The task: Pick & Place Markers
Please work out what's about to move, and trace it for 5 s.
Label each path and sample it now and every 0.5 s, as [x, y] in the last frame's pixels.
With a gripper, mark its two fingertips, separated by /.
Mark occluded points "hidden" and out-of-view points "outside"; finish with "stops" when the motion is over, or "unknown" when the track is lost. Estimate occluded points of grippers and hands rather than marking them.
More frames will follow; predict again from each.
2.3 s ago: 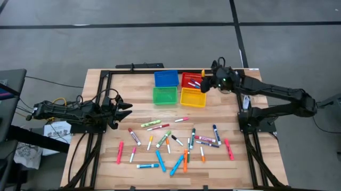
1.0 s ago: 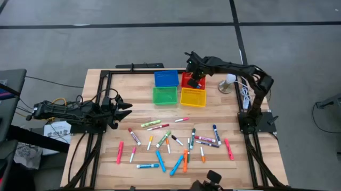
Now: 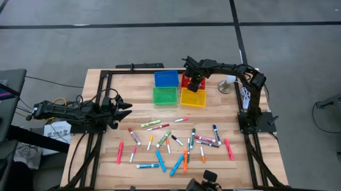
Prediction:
robot's right gripper: [194, 82]/[195, 80] [191, 81]/[192, 79] [183, 80]/[184, 77] [183, 92]/[184, 89] [192, 123]/[193, 120] [197, 144]/[200, 142] [202, 159]/[207, 155] [198, 159]/[205, 155] [199, 159]/[204, 156] [201, 157]/[206, 155] [201, 155]/[206, 153]

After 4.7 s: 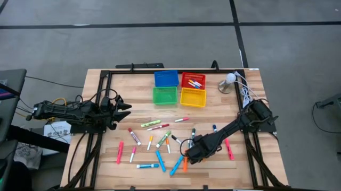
white marker with orange cap: [202, 154] [203, 154] [203, 154] hidden [195, 141] [194, 113] [193, 87] hidden hidden hidden hidden
robot's right gripper: [201, 157]/[206, 154] [202, 155]/[205, 153] [204, 155]/[204, 155] [201, 154]/[202, 154] [192, 141]/[193, 140] [191, 118]/[192, 117] [194, 87]/[196, 86] [201, 73]/[202, 72] [200, 72]/[201, 71] [194, 78]/[195, 77] [194, 81]/[195, 80]

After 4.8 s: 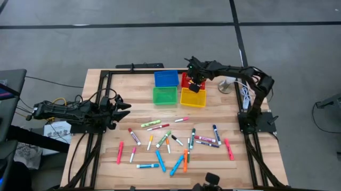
robot's right gripper: [195, 81]/[195, 79] [193, 82]/[194, 80] [193, 80]/[193, 79] [194, 81]/[194, 80] [194, 82]/[194, 81] [193, 83]/[194, 80] [188, 78]/[189, 76] [183, 101]/[183, 98] [184, 116]/[183, 111] [182, 121]/[180, 115] [178, 124]/[177, 118]

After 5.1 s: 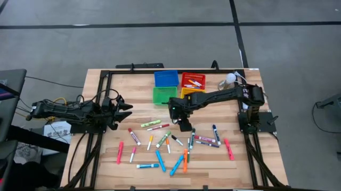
robot's left gripper: [134, 107]/[132, 113] [138, 112]/[137, 118] [141, 114]/[140, 120] stops
robot's right gripper: [179, 124]/[177, 119] [180, 124]/[179, 118] [180, 123]/[180, 117] [181, 122]/[181, 116] [184, 122]/[184, 118] [184, 120]/[184, 119] [181, 126]/[181, 125] [182, 125]/[181, 124] [178, 114]/[178, 113] [185, 98]/[185, 97] [194, 79]/[194, 78]

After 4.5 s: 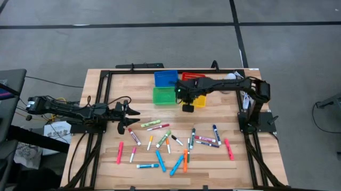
robot's left gripper: [141, 114]/[140, 120] [141, 114]/[140, 120] [141, 114]/[140, 120] [141, 114]/[140, 120] [141, 114]/[140, 120] [141, 114]/[140, 120] [141, 114]/[140, 119] [141, 114]/[140, 119] [141, 113]/[140, 119] [140, 112]/[139, 118] [148, 122]/[145, 127]
robot's right gripper: [185, 98]/[185, 97] [194, 79]/[194, 78] [192, 79]/[193, 77] [193, 85]/[193, 83] [193, 84]/[193, 82] [193, 84]/[193, 81] [192, 74]/[193, 72] [196, 75]/[196, 73] [196, 87]/[196, 84] [201, 94]/[201, 91] [205, 96]/[205, 94]

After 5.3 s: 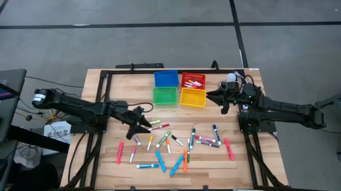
robot's left gripper: [153, 128]/[151, 133] [154, 129]/[153, 133] [152, 132]/[151, 135] [144, 142]/[146, 143] [137, 152]/[140, 152] [141, 149]/[144, 149] [140, 151]/[144, 151] [134, 156]/[140, 157] [131, 153]/[137, 154] stops
robot's right gripper: [206, 96]/[206, 94] [205, 104]/[205, 101] [214, 105]/[213, 102] [219, 107]/[218, 104] stops

